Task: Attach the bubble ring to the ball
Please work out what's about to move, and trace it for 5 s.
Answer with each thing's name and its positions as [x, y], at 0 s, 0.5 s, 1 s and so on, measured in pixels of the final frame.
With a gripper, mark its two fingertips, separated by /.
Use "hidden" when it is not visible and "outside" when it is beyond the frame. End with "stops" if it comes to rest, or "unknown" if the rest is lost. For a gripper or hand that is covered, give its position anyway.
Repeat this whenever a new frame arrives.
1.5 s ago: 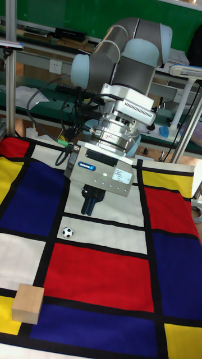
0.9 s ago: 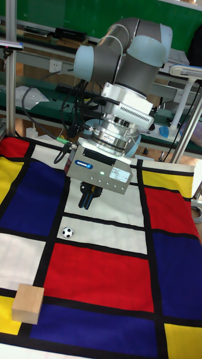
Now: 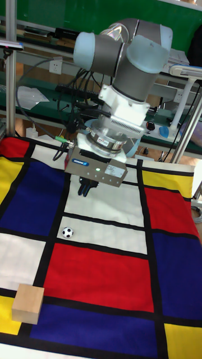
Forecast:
black two-finger gripper: [80, 195]/[85, 197] [53, 215]/[59, 216] [27, 234]/[33, 235] [11, 246]/[16, 247] [3, 253]/[5, 254] outside outside outside outside outside outside

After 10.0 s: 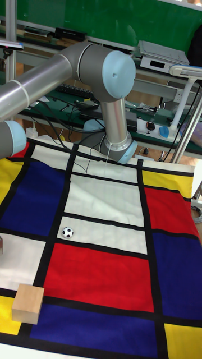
yellow bubble ring: hidden hidden hidden hidden hidden hidden hidden [32, 248] [33, 247] [35, 247] [43, 231]
black two-finger gripper: outside outside outside outside outside outside outside [32, 242]/[39, 243] [32, 242]/[40, 242] [33, 242]/[40, 242] [41, 226]/[48, 226]

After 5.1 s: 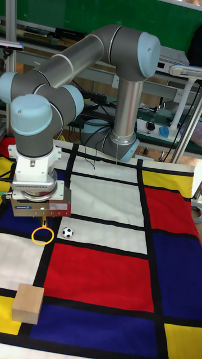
yellow bubble ring: [43, 231] [47, 231] [50, 231] [53, 230] [57, 228] [60, 226] [63, 224] [65, 225] [67, 225] stops
black two-finger gripper: [41, 226]/[48, 226] [45, 226]/[51, 226] [48, 226]/[55, 226] [51, 226]/[57, 226] [54, 224]/[61, 224] [58, 222]/[65, 222] [61, 221]/[68, 221] [63, 221]/[69, 221] [65, 221]/[71, 222] stops

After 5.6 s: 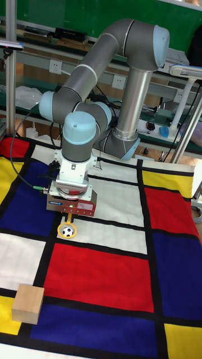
yellow bubble ring: [68, 226] [68, 227] [68, 228] [68, 228] [68, 229] [67, 230] stops
black two-finger gripper: [66, 222]/[72, 222] [66, 223]/[72, 224] [66, 224]/[73, 225] [66, 224]/[73, 225] [66, 224]/[73, 225] [65, 225]/[73, 225] [65, 225]/[74, 225] [66, 224]/[74, 225] [65, 221]/[74, 222] [60, 219]/[68, 220] [51, 220]/[57, 221]

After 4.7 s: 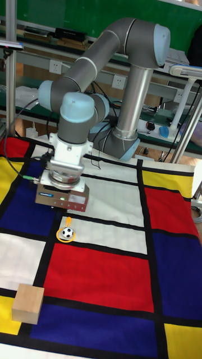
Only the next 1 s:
black two-finger gripper: [55, 220]/[61, 221] [48, 220]/[54, 221] [42, 221]/[46, 221]

